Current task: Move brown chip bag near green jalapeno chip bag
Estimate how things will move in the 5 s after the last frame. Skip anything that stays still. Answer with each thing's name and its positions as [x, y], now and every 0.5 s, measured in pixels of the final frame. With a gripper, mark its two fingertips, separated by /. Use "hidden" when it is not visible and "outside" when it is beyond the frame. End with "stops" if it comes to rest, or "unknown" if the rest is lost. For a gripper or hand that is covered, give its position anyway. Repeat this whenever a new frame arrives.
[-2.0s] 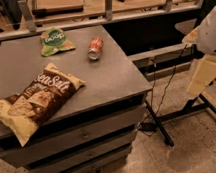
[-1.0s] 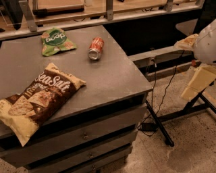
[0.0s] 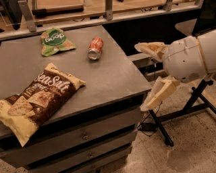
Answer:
brown chip bag: [38, 100] [38, 100] [38, 100] [38, 100] [38, 100] [38, 100] [38, 100] [38, 100] [38, 100] [35, 95] [36, 94]
robot gripper: [136, 47]/[142, 109] [131, 46]/[136, 107] [115, 45]/[115, 101] [97, 47]/[100, 100] [93, 50]/[98, 101] [83, 56]/[87, 105] [72, 59]/[74, 105] [66, 60]/[65, 105] [61, 66]/[59, 104] [58, 71]/[56, 97] [61, 75]/[58, 90]

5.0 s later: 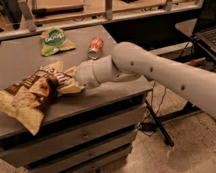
brown chip bag: [36, 94] [45, 92] [62, 91] [80, 91] [92, 89] [109, 74] [128, 57] [152, 47] [175, 36] [166, 36] [156, 35]
robot gripper: [61, 75]/[58, 90] [71, 72]/[67, 87] [89, 70]/[84, 84] [106, 67]/[101, 83] [116, 67]/[111, 83] [131, 58]/[126, 72] [148, 47]/[142, 60] [173, 38]/[168, 51] [199, 30]/[193, 41] [186, 30]/[181, 40] [173, 30]/[168, 39]

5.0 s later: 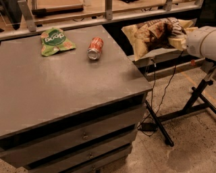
brown chip bag: [156, 35] [154, 29] [153, 23] [147, 19] [136, 12] [118, 8] [99, 9] [86, 13] [77, 17] [76, 20] [77, 23]
robot gripper: [173, 30]/[168, 39] [171, 25]/[167, 33] [169, 20]/[165, 27] [163, 17]/[159, 24] [152, 10]/[148, 17] [134, 7]/[130, 14] [114, 8]/[111, 14] [102, 9]/[99, 15] [94, 12]/[91, 18] [92, 14]/[89, 20] [92, 17]/[89, 22]

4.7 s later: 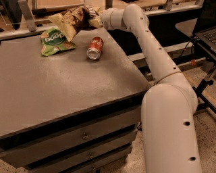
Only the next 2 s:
brown chip bag: [76, 21] [77, 24] [79, 27] [80, 29] [81, 29]
robot gripper: [91, 16]/[88, 21] [92, 17]/[89, 23] [91, 17]/[87, 26] [91, 16]/[86, 28] [94, 14]/[89, 26]

